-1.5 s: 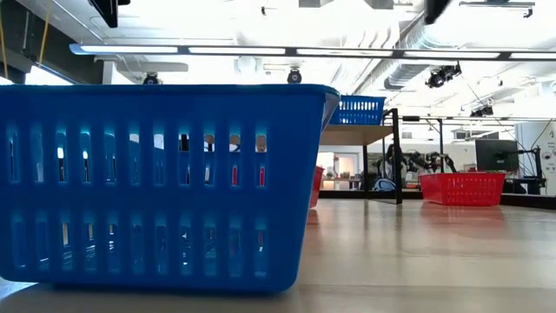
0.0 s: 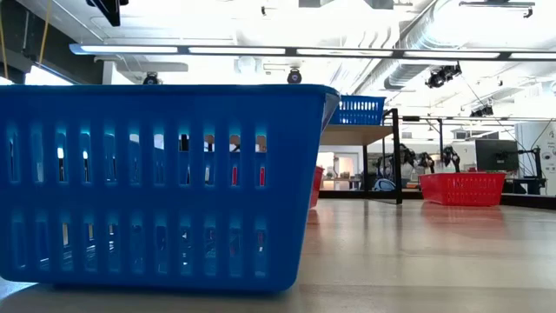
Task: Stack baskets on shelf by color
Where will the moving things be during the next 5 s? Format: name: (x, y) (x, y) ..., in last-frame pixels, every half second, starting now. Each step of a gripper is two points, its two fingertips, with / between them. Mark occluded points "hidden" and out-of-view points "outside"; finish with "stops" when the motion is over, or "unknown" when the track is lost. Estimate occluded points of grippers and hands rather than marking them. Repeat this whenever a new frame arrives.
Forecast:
blue plastic basket: hidden hidden hidden hidden hidden hidden (355, 53) (353, 73) (354, 83) (356, 89) (358, 99)
robot's left gripper: (117, 25)/(113, 13) (118, 25)/(114, 13) (119, 25)/(116, 14) (120, 25)/(117, 13) (122, 24)/(118, 13) (123, 24)/(116, 13) (123, 24)/(116, 13) (129, 22)/(122, 10) stops
robot's right gripper: outside outside outside outside outside (421, 32)/(421, 32) (372, 46)/(372, 46) (374, 68)/(374, 68) (373, 77)/(373, 77) (372, 86)/(372, 86) (374, 86)/(372, 86)

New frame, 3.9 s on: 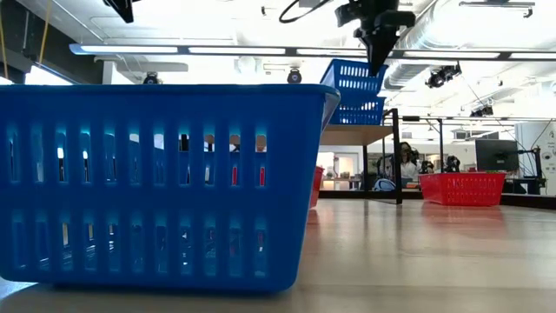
blue plastic basket: (354, 82) (356, 88) (358, 94) (358, 108) stops
robot's left gripper: (130, 21)/(124, 9) (131, 21)/(125, 9) (131, 21)/(125, 9) (131, 21)/(125, 9) (127, 24)/(120, 12) (106, 45)/(92, 30) (86, 61)/(67, 47) (86, 66)/(68, 53) (86, 66)/(67, 53) (73, 61)/(52, 46) (72, 39)/(51, 19)
robot's right gripper: (372, 75)/(372, 75) (372, 86)/(372, 86) (374, 86)/(373, 86) (372, 81)/(371, 82) (358, 48)/(359, 50) (350, 32)/(354, 35) (337, 10)/(344, 16) (310, 21)/(318, 28) (272, 44)/(277, 51) (257, 87)/(263, 93) (261, 137)/(266, 140)

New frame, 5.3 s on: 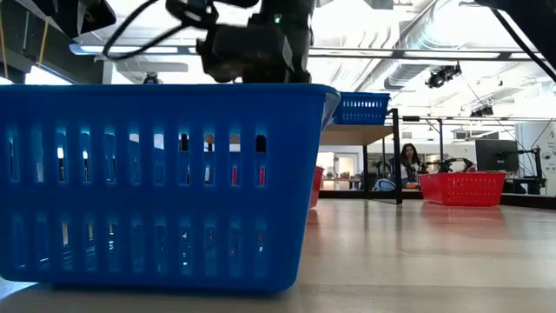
red plastic basket: (273, 187) (250, 147) (228, 108) (206, 68) (209, 55) (212, 43) (228, 63) (228, 71) (229, 75) (230, 78) (225, 92)
robot's left gripper: (72, 34)/(51, 14) (71, 35)/(50, 15) (71, 35)/(50, 15) (76, 38)/(57, 20) (91, 44)/(75, 29) (97, 50)/(87, 37) (102, 54)/(94, 42) (110, 58)/(104, 48) stops
robot's right gripper: (262, 162)/(267, 163) (278, 183)/(279, 183) (265, 142)/(265, 142) (228, 65)/(228, 65) (219, 51)/(219, 51) (224, 41)/(224, 41) (234, 63)/(234, 63) (238, 74)/(238, 74) (240, 78)/(240, 78) (239, 78)/(240, 78) (237, 73)/(240, 73)

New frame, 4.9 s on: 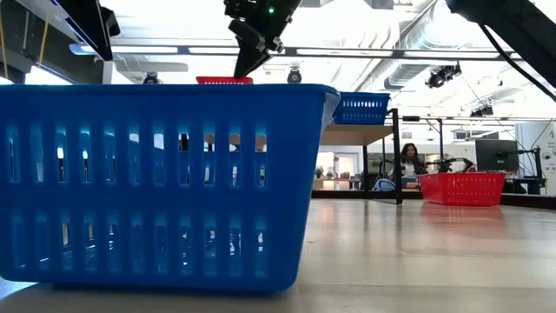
black plastic basket: hidden hidden hidden hidden hidden hidden hidden hidden hidden (143, 135) (156, 103)
robot's left gripper: (110, 59)/(104, 48) (107, 60)/(101, 49) (99, 58)/(92, 47) (79, 76)/(66, 63) (44, 110)/(43, 101) (44, 133)/(58, 126) (53, 164)/(72, 160) (61, 187)/(77, 186) (75, 184)/(76, 184) (123, 138)/(123, 138) (151, 117)/(151, 117)
robot's right gripper: (236, 76)/(240, 75) (238, 66)/(241, 66) (252, 40)/(256, 41) (270, 7)/(275, 11) outside/(278, 3) outside outside outside outside outside outside

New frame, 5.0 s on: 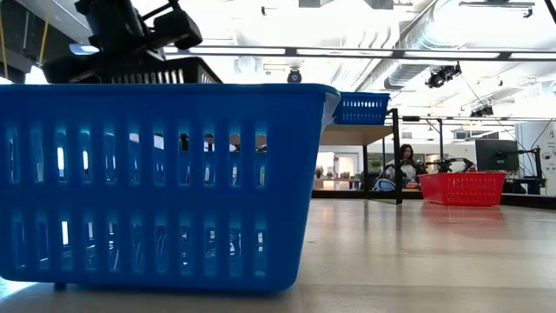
black plastic basket: (156, 103) (158, 100) (193, 91) (213, 94) (228, 97) (241, 98) (262, 96) (283, 94) (288, 45) (297, 24) (301, 49)
robot's left gripper: (151, 117)/(151, 117) (150, 117)/(150, 117) (177, 110)/(177, 110) (201, 101)/(201, 101) (208, 97)/(209, 96) (204, 100)/(215, 91) (205, 102)/(214, 92) (198, 72)/(202, 62) (181, 53)/(183, 43) (184, 58)/(186, 50) (185, 66)/(189, 60)
robot's right gripper: outside (198, 6)/(198, 13) (192, 3)/(193, 15) (229, 61)/(229, 66) (241, 79)/(242, 80) (249, 84)/(249, 84) (281, 101)/(281, 101) (287, 73)/(287, 73) (288, 20)/(288, 20) (300, 10)/(300, 10) (305, 39)/(305, 39)

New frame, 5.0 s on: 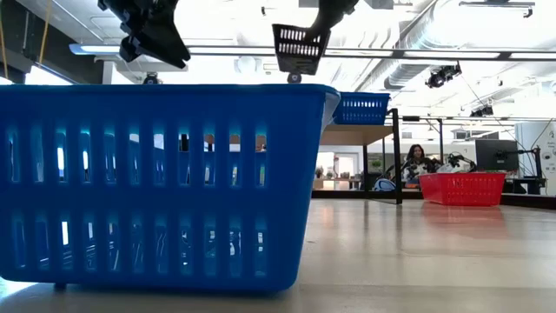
black plastic basket: (301, 49) (294, 76) (292, 96) (292, 96) hidden hidden hidden hidden hidden hidden hidden
robot's left gripper: (185, 66)/(189, 60) (184, 70)/(189, 65) (184, 71)/(189, 65) (184, 71)/(189, 65) (184, 71)/(189, 65) (184, 66)/(188, 60) (177, 60)/(180, 52) (165, 56)/(166, 47) (156, 43)/(155, 32) (148, 38)/(148, 26) (137, 37)/(136, 24)
robot's right gripper: (305, 39)/(305, 39) (297, 74)/(297, 74) (297, 87)/(297, 87) (298, 88)/(298, 88) (298, 80)/(298, 79) (297, 67)/(298, 68) (289, 32)/(293, 39) outside outside outside (299, 29)/(323, 49)

